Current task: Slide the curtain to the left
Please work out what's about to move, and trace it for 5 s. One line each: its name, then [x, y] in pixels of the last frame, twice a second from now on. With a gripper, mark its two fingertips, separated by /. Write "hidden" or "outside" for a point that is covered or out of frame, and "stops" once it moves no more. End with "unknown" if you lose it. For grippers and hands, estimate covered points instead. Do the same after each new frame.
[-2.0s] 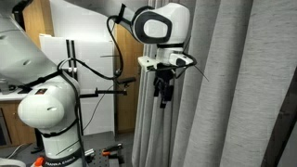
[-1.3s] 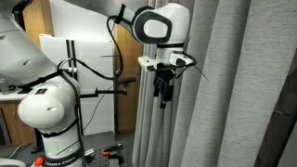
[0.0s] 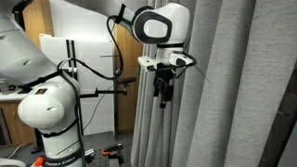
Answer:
gripper: [162, 108]/[156, 97] [163, 107]/[157, 97] [179, 103]/[171, 92] [200, 95]/[188, 86] [218, 83]/[202, 76] [238, 68]/[217, 64] [248, 59]/[225, 59] [259, 51]/[233, 53] [279, 53]/[249, 55] [280, 59]/[251, 61] [269, 65]/[256, 65]

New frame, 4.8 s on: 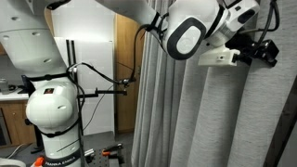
grey curtain: [212, 82] [212, 82] [210, 81] [203, 81] [190, 82] [177, 82] [170, 82] [166, 82] stops
gripper: [273, 64]/[253, 64] [265, 66]/[262, 66] [258, 66]/[258, 66] [236, 63]/[236, 63] [215, 58]/[214, 58] [194, 54]/[194, 54] [181, 53]/[181, 53] [173, 50]/[173, 51] [169, 50]/[169, 50] [164, 50]/[164, 50] [163, 49]/[163, 49]

